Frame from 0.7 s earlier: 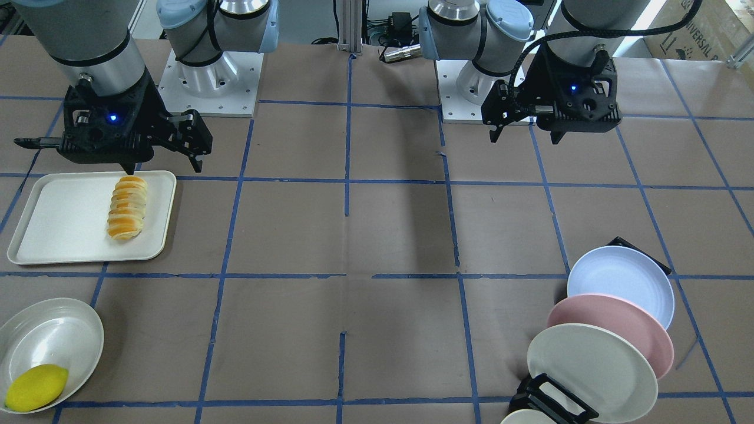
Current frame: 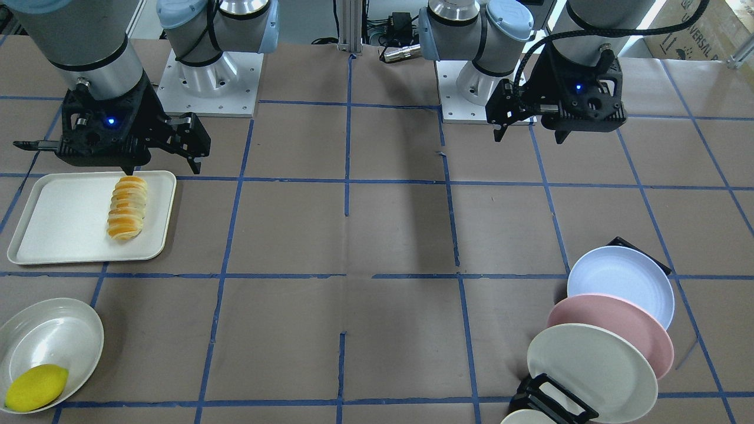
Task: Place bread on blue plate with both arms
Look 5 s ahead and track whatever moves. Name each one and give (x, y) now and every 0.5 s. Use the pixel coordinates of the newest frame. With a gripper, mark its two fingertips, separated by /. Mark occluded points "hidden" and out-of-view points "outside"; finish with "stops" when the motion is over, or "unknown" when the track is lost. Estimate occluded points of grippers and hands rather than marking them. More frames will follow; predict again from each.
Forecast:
striped bread loaf: (127, 206) (127, 206) (127, 206) (127, 206) (128, 206) (129, 206) (126, 205) (120, 198) (129, 185) (146, 173) (162, 161)
blue plate: (621, 290) (621, 290) (621, 290) (621, 290) (621, 290) (621, 290) (626, 288) (634, 266) (581, 250) (499, 246) (416, 243)
robot's left gripper: (556, 141)/(500, 139) (636, 161)/(583, 158) (717, 209)/(671, 205) (718, 286)/(681, 280) (687, 303)/(656, 298) (664, 302)/(646, 299) (664, 300)/(661, 300) (680, 276)/(678, 276) (649, 215)/(647, 214) (549, 199)/(546, 198) (459, 226)/(455, 225)
robot's right gripper: (196, 171)/(136, 172) (150, 198)/(98, 201) (146, 200)/(102, 202) (143, 205)/(104, 207) (144, 209)/(106, 211) (151, 207)/(116, 210) (139, 211)/(128, 212) (126, 202)/(119, 202) (111, 180)/(105, 180) (127, 159)/(120, 160) (158, 161)/(150, 162)

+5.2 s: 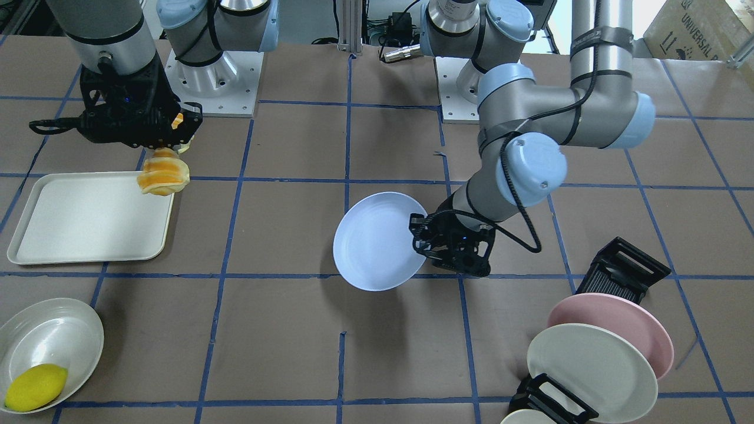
striped bread loaf: (170, 155) (186, 171) (235, 208) (288, 248) (327, 274) (339, 271) (351, 269) (361, 267) stops
blue plate: (381, 241) (347, 265) (344, 270) stops
robot's left gripper: (426, 245)/(423, 244) (392, 264)/(387, 263) (446, 270)/(413, 265) (537, 200)/(486, 201) (555, 150)/(500, 152) (543, 149)/(489, 150) (543, 146)/(490, 146) (545, 147)/(491, 147) (554, 146)/(499, 148) stops
robot's right gripper: (175, 160)/(167, 161) (193, 171)/(185, 172) (228, 207)/(221, 207) (290, 251)/(284, 252) (336, 279)/(331, 280) (349, 278)/(343, 279) (352, 269)/(346, 270) (371, 259)/(333, 269) (355, 254)/(310, 263) (264, 253)/(209, 259) (212, 201)/(153, 205)

